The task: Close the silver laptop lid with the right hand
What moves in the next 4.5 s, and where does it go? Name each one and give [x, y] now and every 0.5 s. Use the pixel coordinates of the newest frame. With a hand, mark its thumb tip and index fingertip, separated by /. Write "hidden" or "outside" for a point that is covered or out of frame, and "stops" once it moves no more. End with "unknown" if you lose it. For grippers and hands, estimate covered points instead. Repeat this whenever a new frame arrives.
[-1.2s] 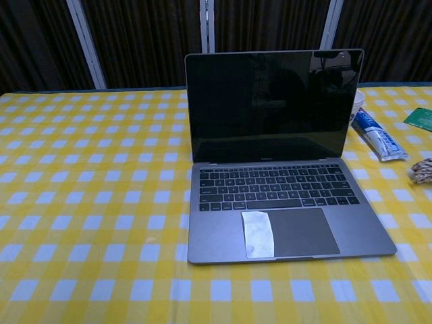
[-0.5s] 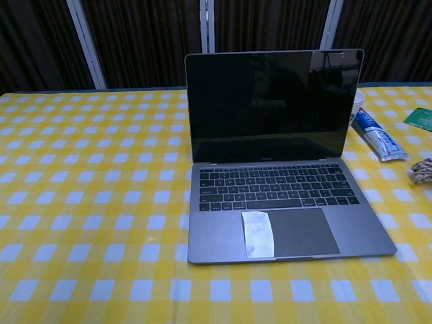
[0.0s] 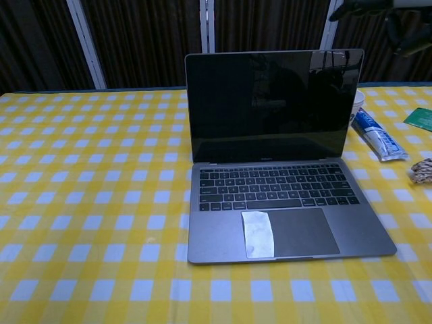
silver laptop: [280, 159] [280, 159] [280, 159] [280, 159] [281, 164] [282, 189] [285, 209] [285, 214] stops
five-fingered robot hand: [391, 18]/[331, 19] [306, 29]/[267, 30] [306, 38]/[272, 40] [305, 38]/[274, 46] [306, 40]/[273, 55] [312, 77]/[275, 104] [324, 132]/[283, 161] [353, 189]/[311, 208] [377, 223]/[334, 237] [404, 156]/[341, 164]

